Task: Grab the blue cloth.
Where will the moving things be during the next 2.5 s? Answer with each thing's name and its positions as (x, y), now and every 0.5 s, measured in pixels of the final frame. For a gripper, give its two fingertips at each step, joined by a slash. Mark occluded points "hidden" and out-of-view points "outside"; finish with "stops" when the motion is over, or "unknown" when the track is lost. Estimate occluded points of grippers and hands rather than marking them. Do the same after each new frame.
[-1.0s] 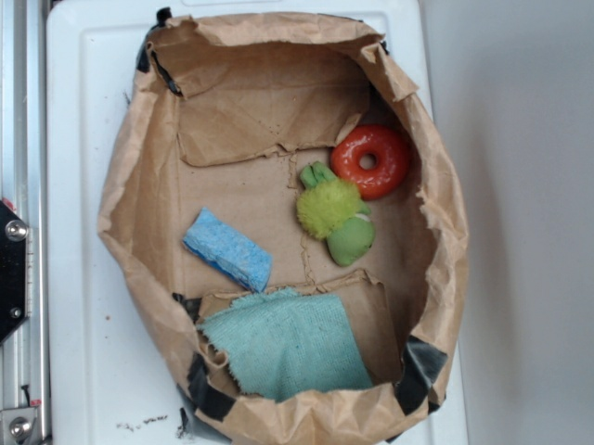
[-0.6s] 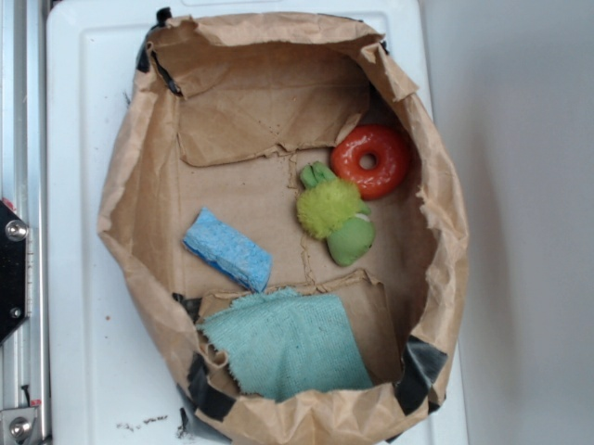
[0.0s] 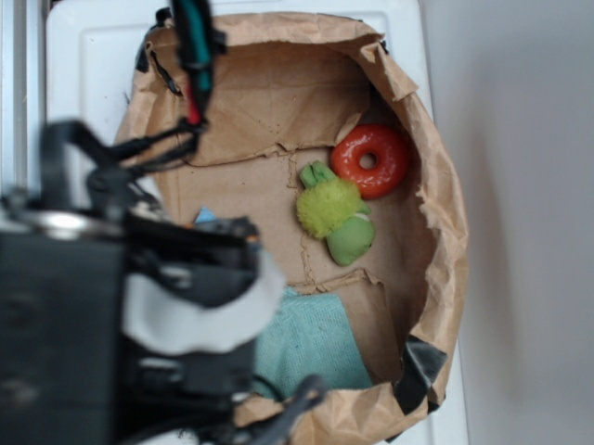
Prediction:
black robot gripper: (239, 258)/(227, 357) (299, 223)/(270, 294) (316, 249)/(275, 301) (321, 279)/(272, 320) (316, 312)/(264, 348) (299, 326)/(280, 341)

